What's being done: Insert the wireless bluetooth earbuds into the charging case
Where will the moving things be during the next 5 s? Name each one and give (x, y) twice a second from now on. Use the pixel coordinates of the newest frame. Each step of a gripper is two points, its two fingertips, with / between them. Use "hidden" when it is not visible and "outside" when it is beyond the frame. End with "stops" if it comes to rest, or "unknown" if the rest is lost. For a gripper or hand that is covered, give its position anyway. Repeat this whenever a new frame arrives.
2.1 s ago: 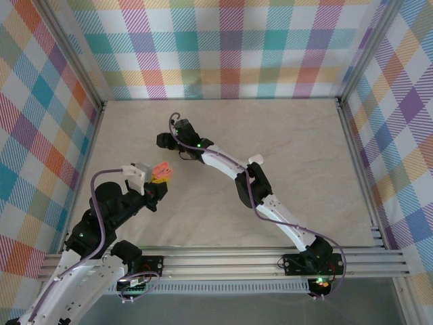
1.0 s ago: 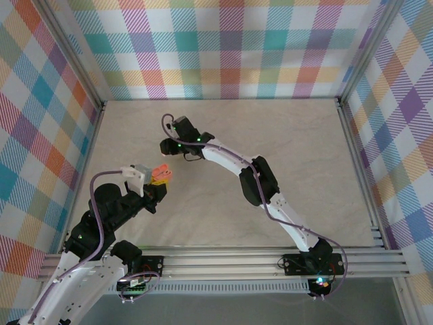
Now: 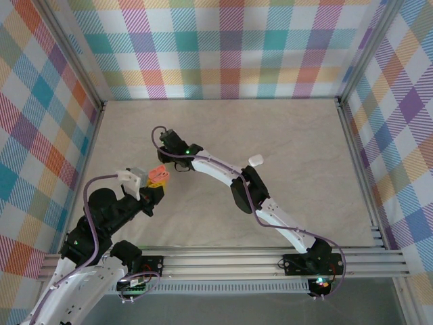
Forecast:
coral pink earbud charging case: (158, 175) (173, 174) (188, 173) (209, 171) (223, 164) (232, 166) stops
coral pink earbud: hidden hidden (235, 151) (243, 155) (243, 166) (239, 172) (237, 170) stops
robot's left gripper: (160, 179)/(165, 181) (162, 180)/(167, 183) (188, 182)/(191, 185) (209, 174)/(211, 178) (223, 166)/(225, 170) (232, 167)/(234, 171) stops
robot's right gripper: (162, 152)/(167, 152) (172, 156)/(173, 155) (224, 147)/(225, 147) (244, 152)/(245, 153) (244, 164)/(245, 165) (240, 169)/(241, 170) (237, 167)/(238, 168) (234, 166)/(235, 167) (234, 168)/(235, 169) (233, 168)/(235, 170) (231, 164)/(237, 170)

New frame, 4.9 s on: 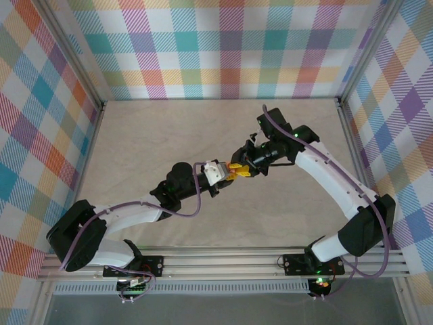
coral pink earbud charging case: (231, 168) (233, 167) (229, 170) (226, 168) (223, 168) (221, 168) (204, 175) (200, 178) (198, 179) stops
coral pink earbud: (232, 171) (245, 170) (252, 237) (249, 239) (248, 240) (248, 240) (248, 240) hidden (242, 231) hidden hidden
robot's left gripper: (234, 169)/(236, 173) (232, 168)/(234, 172) (228, 171)/(230, 176) (224, 168)/(226, 172) (224, 170)/(226, 174) (220, 170)/(222, 174) (204, 178)/(207, 181) (198, 180)/(201, 184) stops
robot's right gripper: (232, 165)/(237, 170) (237, 150)/(244, 155) (240, 151)/(246, 153) (226, 167)/(229, 167) (217, 167)/(218, 167) (230, 164)/(233, 163) (257, 235)/(259, 234) (243, 244)/(245, 244) (246, 207)/(247, 207) (240, 234)/(246, 228) (237, 233)/(242, 227)

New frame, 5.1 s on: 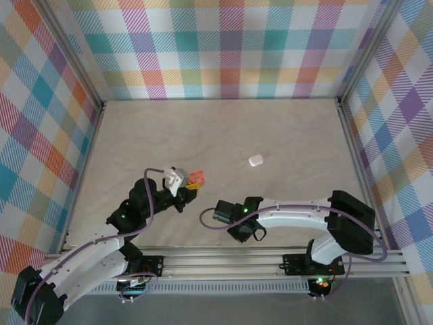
coral pink earbud charging case: (196, 179) (195, 180) (194, 180) (194, 180) (196, 182) (205, 186) (208, 189) stops
robot's left gripper: (195, 181)/(198, 185) (194, 183)/(197, 187) (194, 183)/(197, 186) (193, 183)/(196, 186) (194, 183)/(197, 187) (206, 189)/(208, 193) (209, 191)/(210, 195) stops
robot's right gripper: (239, 234)/(244, 227) (238, 235)/(244, 227) (240, 235)/(245, 228) (241, 232)/(243, 229) (237, 216)/(239, 215) (227, 188)/(227, 187) (215, 190)/(215, 190) (216, 187)/(216, 186) (218, 190)/(218, 189) (218, 196)/(219, 189) (226, 185)/(230, 176)

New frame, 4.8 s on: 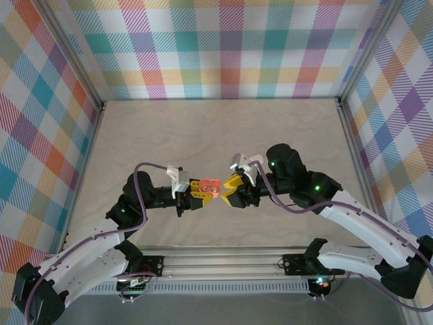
coral pink earbud charging case: (210, 188) (211, 187) (210, 185) (211, 185) (211, 186) (212, 184) (214, 181) (218, 180) (221, 181) (223, 169) hidden
robot's left gripper: (210, 190)/(211, 194) (211, 189)/(212, 194) (211, 187)/(212, 192) (211, 188)/(212, 192) (212, 188)/(212, 193) (212, 186)/(213, 191) (216, 183)/(217, 187) (220, 183)/(220, 188) (221, 182)/(222, 186) (223, 169)/(224, 173) (225, 175)/(229, 175)
robot's right gripper: (223, 195)/(225, 185) (226, 176)/(231, 170) (221, 190)/(225, 182) (216, 189)/(220, 182) (234, 160)/(238, 157) (215, 172)/(217, 171) (224, 178)/(225, 176) (226, 166)/(227, 166) (221, 173)/(221, 173) (232, 169)/(236, 168) (255, 166)/(267, 167)

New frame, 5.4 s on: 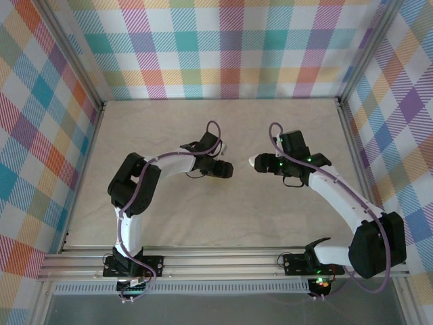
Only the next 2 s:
robot's left gripper: (217, 172)/(230, 174) (196, 153)/(218, 158) (146, 166)/(170, 168) (141, 166)/(164, 165) (141, 163)/(163, 162)
robot's right gripper: (258, 164)/(276, 165) (285, 159)/(310, 161) (288, 159)/(312, 160) stops

